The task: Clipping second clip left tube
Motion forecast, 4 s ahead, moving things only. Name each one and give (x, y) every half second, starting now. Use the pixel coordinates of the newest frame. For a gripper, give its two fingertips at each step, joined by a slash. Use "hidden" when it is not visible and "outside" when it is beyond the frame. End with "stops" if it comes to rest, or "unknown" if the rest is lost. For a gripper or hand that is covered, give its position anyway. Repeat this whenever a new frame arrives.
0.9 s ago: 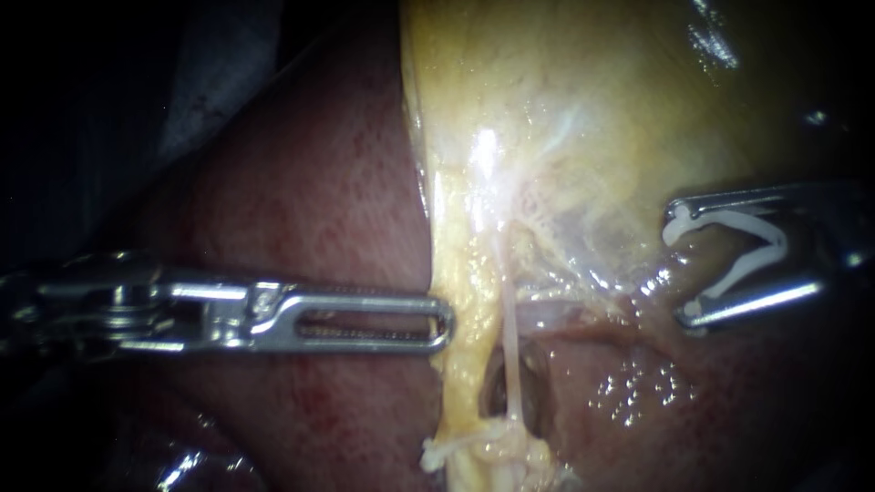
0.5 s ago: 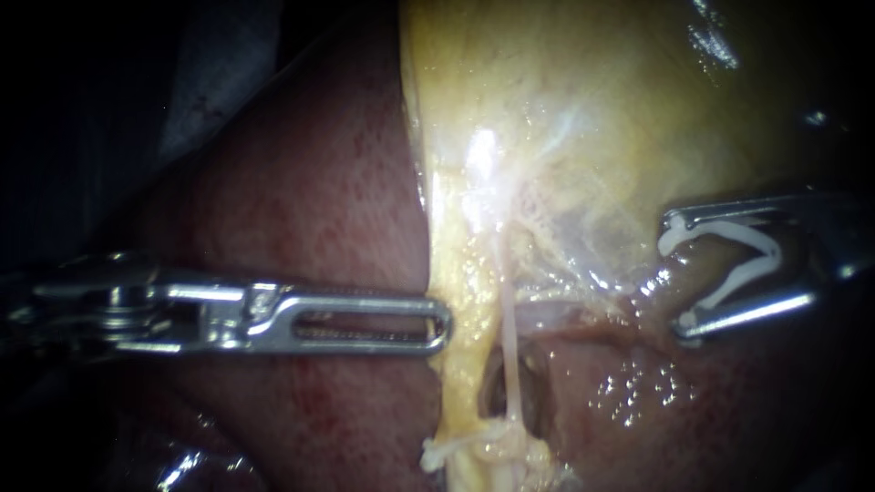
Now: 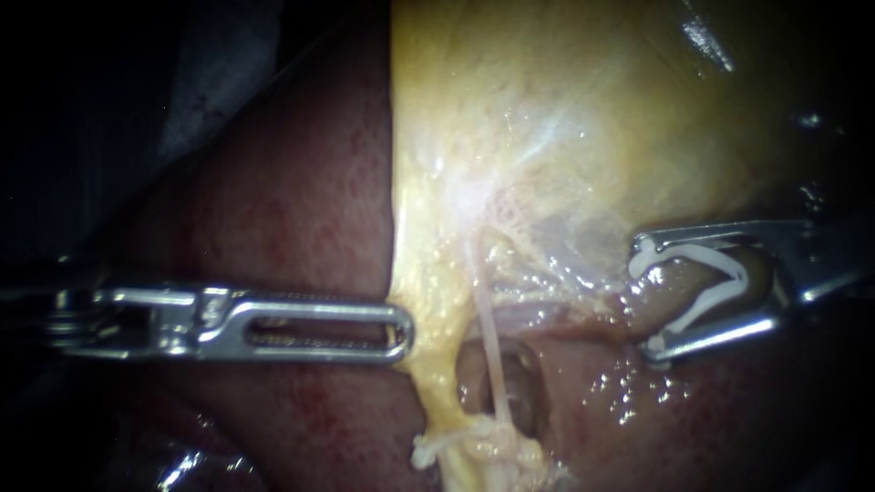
white surgical clip: (688, 292) (621, 333) (548, 377) (485, 413) (463, 421) (440, 429) (423, 435) (417, 440) (414, 443)
left gripper: (414, 333)/(412, 329) (396, 339)/(392, 333) stops
right gripper: (634, 245)/(645, 353) (570, 279)/(578, 394) (503, 325)/(505, 434) (445, 365)/(441, 467) (423, 379)/(420, 471) (400, 393)/(398, 475) (380, 406)/(381, 474) (374, 421)/(376, 460) (370, 430)/(373, 451)

